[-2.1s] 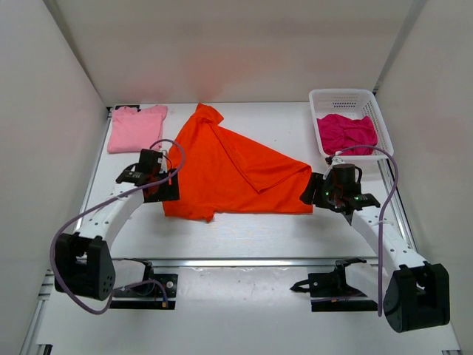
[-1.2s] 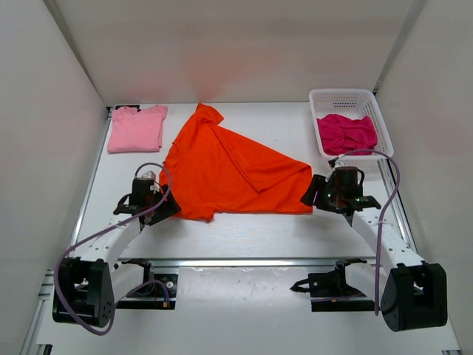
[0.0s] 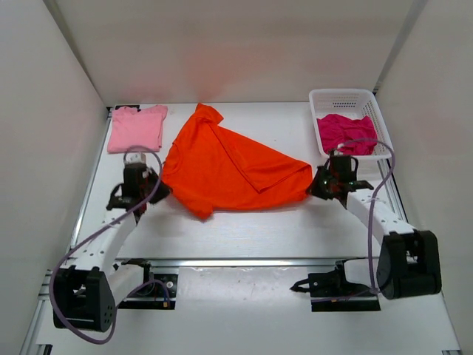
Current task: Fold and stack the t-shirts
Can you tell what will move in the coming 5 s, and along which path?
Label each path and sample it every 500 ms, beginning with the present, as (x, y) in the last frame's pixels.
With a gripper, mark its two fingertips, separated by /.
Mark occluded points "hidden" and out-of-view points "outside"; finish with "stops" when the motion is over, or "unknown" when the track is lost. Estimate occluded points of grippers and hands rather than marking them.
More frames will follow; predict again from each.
orange t-shirt: (225, 169) (229, 169) (222, 164) (232, 129) (237, 164) (237, 187) (224, 140) (228, 96) (242, 154) (239, 178) (239, 176)
robot's left gripper: (170, 188)/(170, 188) (149, 113)/(149, 113) (172, 95)/(172, 95) (146, 78)/(146, 78) (172, 186)/(172, 186) (147, 120)/(147, 120) (156, 73)/(156, 73) (151, 53)/(151, 53) (184, 199)/(184, 199) (176, 211)/(176, 211) (171, 201)/(171, 201)
robot's right gripper: (307, 190)/(307, 190) (353, 140)/(353, 140) (304, 129)/(304, 129) (329, 98)/(329, 98) (310, 190)/(310, 190) (336, 144)/(336, 144) (307, 96)/(307, 96) (334, 61)/(334, 61) (316, 195)/(316, 195) (318, 208)/(318, 208) (320, 205)/(320, 205)

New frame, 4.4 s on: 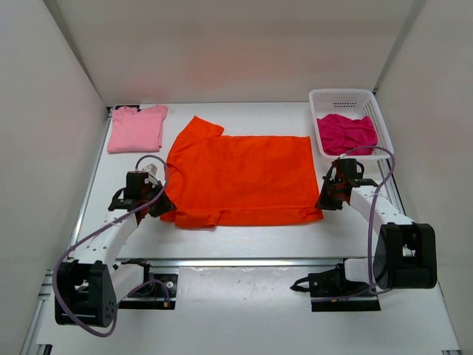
orange t-shirt: (239, 177) (239, 177) (239, 174) (239, 173) (239, 171) (239, 170) (239, 169) (239, 169) (239, 169) (235, 176) (229, 191)
robot's left gripper: (175, 207)/(175, 207) (171, 205)/(171, 205) (173, 196)/(173, 196) (174, 192)/(174, 192) (175, 187)/(175, 187) (176, 181)/(176, 181) (170, 169)/(181, 162) (192, 173)/(203, 169) (192, 185)/(204, 181) (186, 194)/(199, 191) (177, 210)/(191, 207)
robot's right gripper: (317, 206)/(317, 206) (319, 208)/(319, 208) (318, 195)/(318, 195) (315, 194)/(315, 194) (315, 191)/(315, 191) (315, 187)/(315, 187) (313, 173)/(321, 175) (298, 177)/(301, 177) (290, 184)/(293, 184) (286, 188)/(289, 189) (282, 206)/(285, 207)

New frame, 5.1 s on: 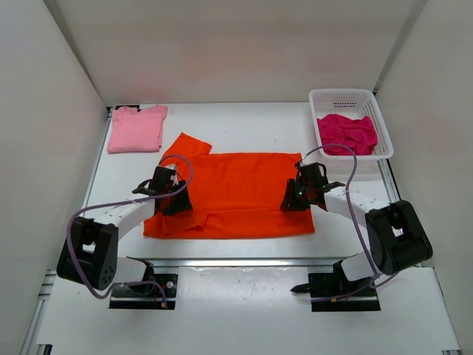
robot's left gripper: (176, 211)/(192, 208) (168, 205)/(184, 200) (173, 156)/(190, 151) (172, 148)/(189, 143) (170, 141)/(187, 137) (173, 149)/(188, 146) (182, 148)/(182, 148) (183, 149)/(183, 149) (178, 153)/(178, 153) (176, 149)/(176, 149) (177, 154)/(177, 154)
robot's right gripper: (282, 207)/(285, 208) (284, 209)/(289, 209) (281, 164)/(293, 165) (288, 156)/(302, 158) (289, 158)/(303, 160) (292, 158)/(307, 160) (293, 156)/(307, 159) (297, 161)/(302, 163) (297, 161)/(299, 162) (296, 157)/(298, 157) (299, 157)/(300, 157)

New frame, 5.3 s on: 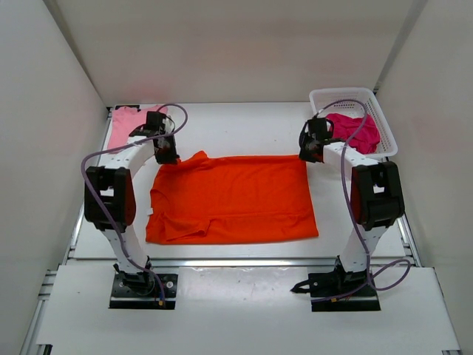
orange t-shirt: (231, 199) (231, 204) (230, 210) (228, 212) (227, 215) (227, 216) (227, 216) (227, 216) (228, 215) (238, 209) (248, 198)
robot's left gripper: (175, 162)/(175, 162) (172, 172)/(172, 172) (166, 184)/(166, 184) (163, 198)/(163, 198) (163, 202)/(163, 202) (168, 207)/(168, 207) (154, 201)/(162, 199) (171, 203)/(177, 201) (178, 217)/(184, 216) (196, 201)/(199, 200) (221, 167)/(223, 167)
robot's right gripper: (303, 157)/(303, 157) (305, 170)/(305, 170) (305, 181)/(305, 181) (304, 195)/(304, 195) (303, 197)/(303, 197) (303, 200)/(303, 200) (300, 204)/(308, 205) (301, 185)/(301, 185) (286, 190)/(286, 190) (292, 198)/(292, 198) (289, 214)/(289, 214)

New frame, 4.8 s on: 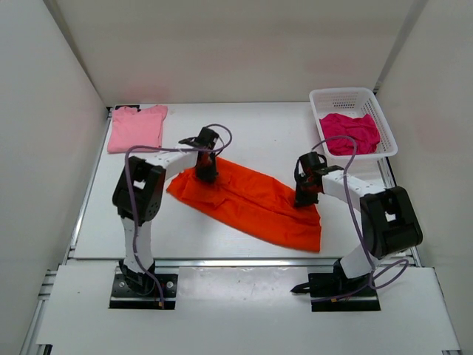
orange t-shirt: (250, 203) (246, 192) (241, 185) (234, 178) (233, 177) (233, 177) (233, 177) (233, 177) (233, 177) (233, 184) (235, 174)
robot's left gripper: (210, 181)/(213, 181) (231, 155)/(233, 155) (234, 145)/(236, 144) (231, 134)/(233, 133) (236, 133)/(244, 129) (204, 159)/(216, 156) (191, 219)/(203, 217) (201, 239)/(213, 236) (212, 242)/(213, 241) (209, 247)/(209, 247) (210, 222)/(210, 222)
robot's right gripper: (296, 205)/(296, 205) (272, 218)/(272, 218) (256, 218)/(256, 218) (252, 221)/(252, 221) (253, 200)/(253, 200) (277, 203)/(282, 204) (268, 221)/(278, 222) (259, 230)/(269, 231) (261, 236)/(261, 236) (259, 245)/(259, 245) (263, 231)/(263, 231)

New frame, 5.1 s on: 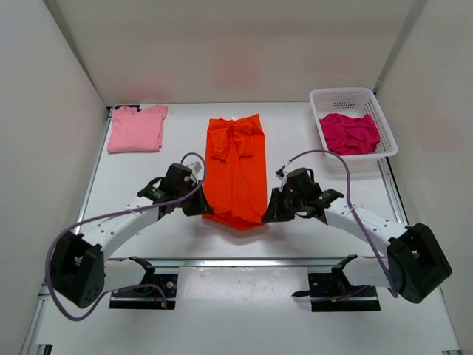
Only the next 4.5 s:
orange t-shirt: (235, 172) (234, 164) (233, 159) (234, 153) (234, 153) (234, 153) (234, 153) (235, 162) (236, 188) (239, 200)
robot's left gripper: (212, 211)/(212, 211) (209, 176)/(209, 176) (209, 161)/(209, 161) (203, 147)/(212, 141) (192, 174)/(202, 168) (194, 193)/(206, 188) (202, 188)/(204, 187) (205, 174)/(205, 174) (198, 215)/(198, 215) (201, 225)/(201, 225)
robot's right gripper: (262, 221)/(262, 221) (259, 183)/(259, 183) (260, 167)/(260, 167) (254, 149)/(264, 150) (270, 179)/(281, 182) (265, 191)/(274, 195) (262, 189)/(263, 190) (264, 173)/(264, 173) (274, 223)/(274, 223) (277, 228)/(277, 228)

